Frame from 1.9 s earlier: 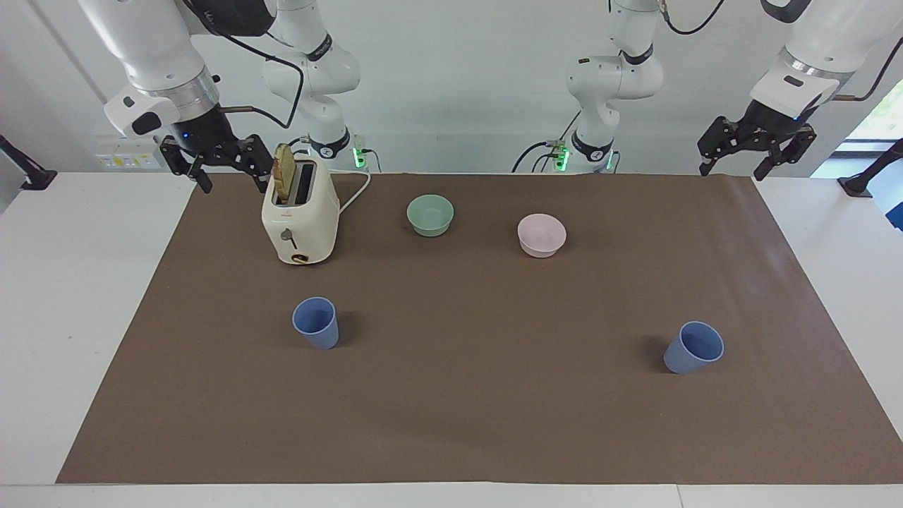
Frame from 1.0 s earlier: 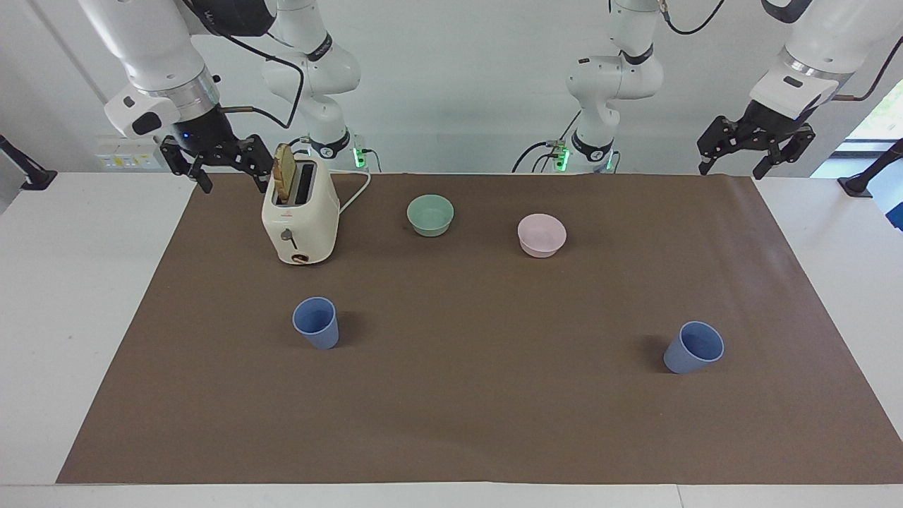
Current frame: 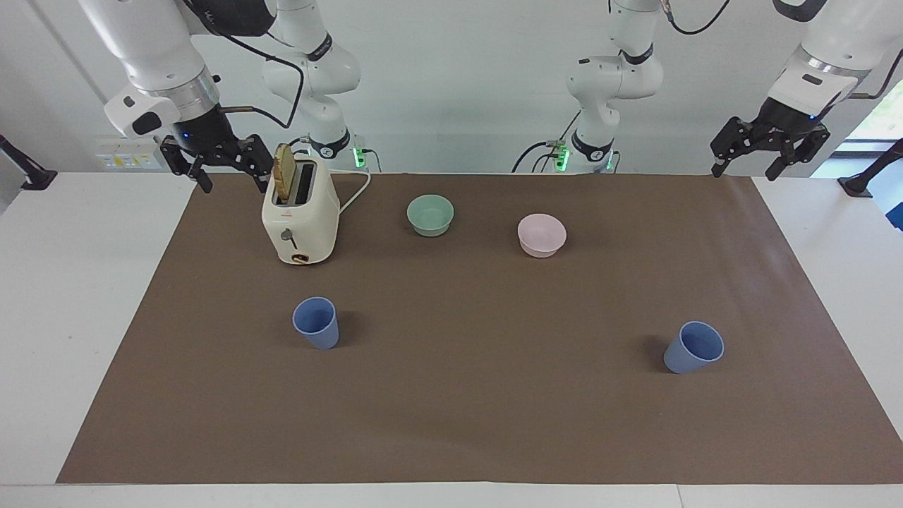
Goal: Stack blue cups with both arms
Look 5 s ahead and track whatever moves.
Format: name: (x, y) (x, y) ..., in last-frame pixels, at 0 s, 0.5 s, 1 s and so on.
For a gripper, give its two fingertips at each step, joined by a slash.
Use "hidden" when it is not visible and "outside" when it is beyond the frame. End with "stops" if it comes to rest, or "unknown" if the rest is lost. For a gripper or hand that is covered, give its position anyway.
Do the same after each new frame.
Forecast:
blue plastic cup: (693, 347) (693, 347) (693, 347) (693, 347) (693, 347) (693, 347) (693, 347) (693, 347) (694, 347) (687, 342) (589, 331)
robot's left gripper: (720, 173)/(770, 176) (717, 173)/(766, 178) (717, 174)/(767, 178) (718, 174)/(767, 178) (717, 176)/(767, 180) (736, 258)/(786, 259) (734, 329)/(780, 331) (705, 346)/(747, 347) (701, 348)/(720, 349) (709, 347)/(711, 348) (599, 335)/(600, 335)

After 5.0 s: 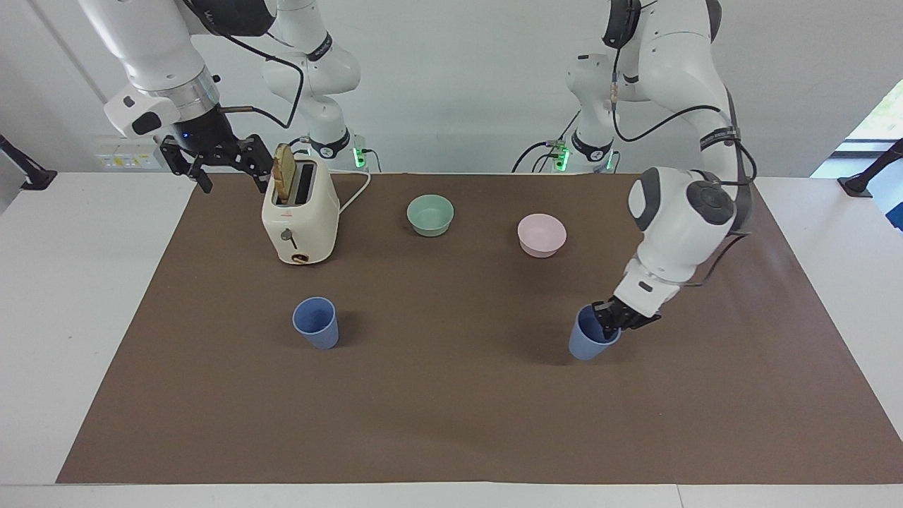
blue plastic cup: (593, 332) (529, 316) (493, 308) stops
blue plastic cup: (316, 322) (316, 322) (316, 322) (316, 322) (316, 322) (316, 322) (316, 322) (316, 322) (316, 321) (320, 312) (346, 299)
robot's left gripper: (606, 336)/(608, 336) (514, 310)/(516, 310) (505, 311)/(513, 310) (501, 311)/(532, 309) (569, 283)/(613, 285) (663, 237)/(711, 243) (694, 191)/(745, 197) (695, 172)/(745, 178) stops
robot's right gripper: (211, 189)/(263, 189) (211, 189)/(263, 189) (211, 189)/(263, 189) (211, 189)/(262, 189) (190, 190)/(241, 193) (201, 255)/(253, 256) (245, 317)/(294, 316) (270, 323)/(314, 317) (283, 324)/(303, 320) (289, 318)/(292, 317) (324, 304)/(327, 303)

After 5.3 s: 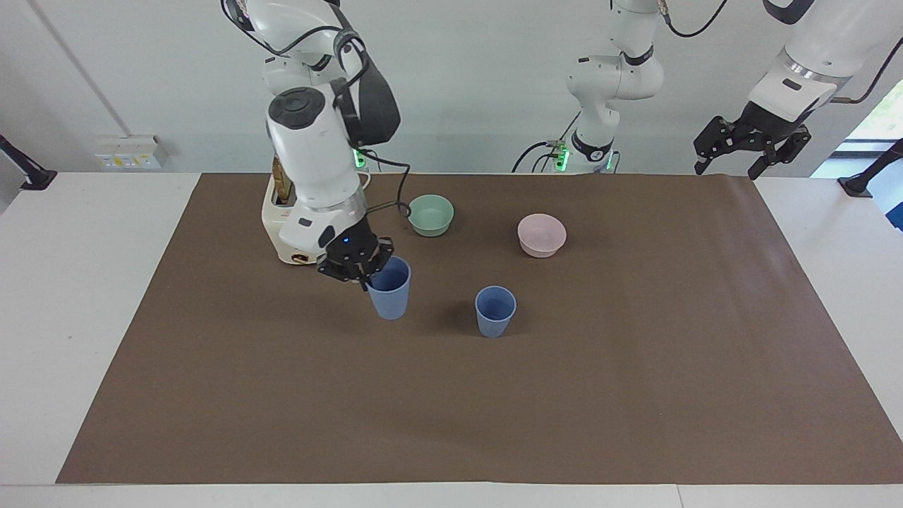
blue plastic cup: (389, 286) (469, 271) (499, 283) (500, 284) (499, 287) (499, 289) (499, 290) (498, 297) (495, 306) stops
robot's right gripper: (369, 286)/(371, 286) (447, 270)/(449, 269) (482, 280)/(485, 279) (478, 281)/(480, 281) (478, 285)/(480, 285) (477, 287)/(479, 287) (479, 289)/(481, 288) (478, 290)/(481, 289) (471, 291)/(489, 287) (416, 290)/(464, 283) (324, 252)/(377, 253)

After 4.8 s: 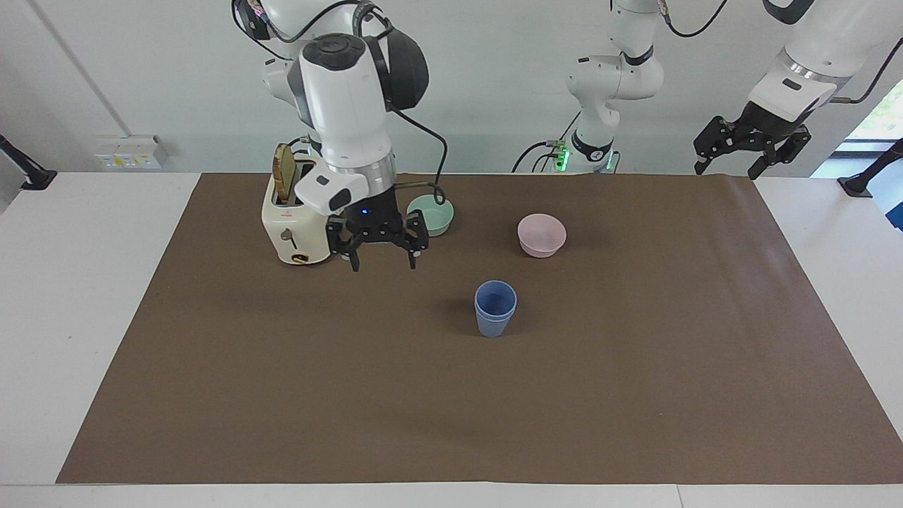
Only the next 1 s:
robot's right gripper: (360, 268)/(411, 266) (275, 207)/(329, 211) (215, 147)/(267, 157)

